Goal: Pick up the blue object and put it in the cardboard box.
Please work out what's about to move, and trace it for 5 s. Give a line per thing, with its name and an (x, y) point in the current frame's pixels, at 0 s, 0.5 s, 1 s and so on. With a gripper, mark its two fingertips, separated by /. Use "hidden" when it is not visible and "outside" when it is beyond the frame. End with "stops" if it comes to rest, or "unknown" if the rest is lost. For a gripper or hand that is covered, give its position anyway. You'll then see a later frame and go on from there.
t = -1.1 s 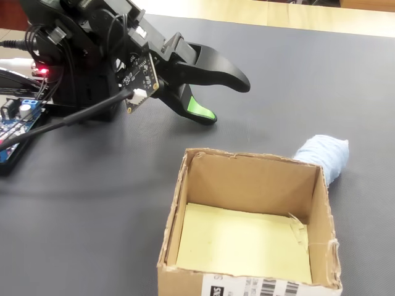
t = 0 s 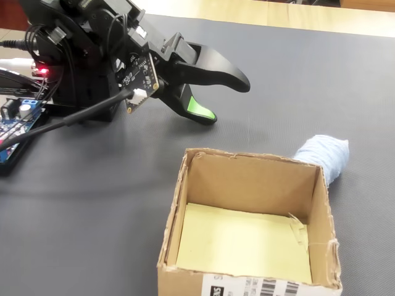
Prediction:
light blue yarn spool: (318, 164) (318, 164) (318, 164) (318, 164) (318, 164) (318, 164) (318, 164) (316, 164) (318, 150) (336, 80) (256, 141)
gripper: (245, 104)/(220, 120) (245, 104)/(220, 119) (245, 104)/(221, 119) (248, 107)/(225, 120) (273, 89)/(250, 105) (320, 102)/(286, 111) (331, 161)/(294, 158) (325, 171)/(303, 170) (336, 152)/(315, 159) (363, 75)/(343, 93) (276, 148)/(264, 155)

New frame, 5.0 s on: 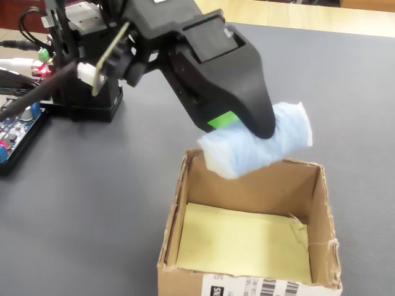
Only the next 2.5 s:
light blue yarn spool: (256, 141) (253, 247) (239, 253) stops
gripper: (276, 148)/(264, 155) (281, 142)/(259, 156) (309, 75)/(284, 102) (263, 87)/(241, 107) (246, 103)/(222, 118) (244, 106)/(221, 120)

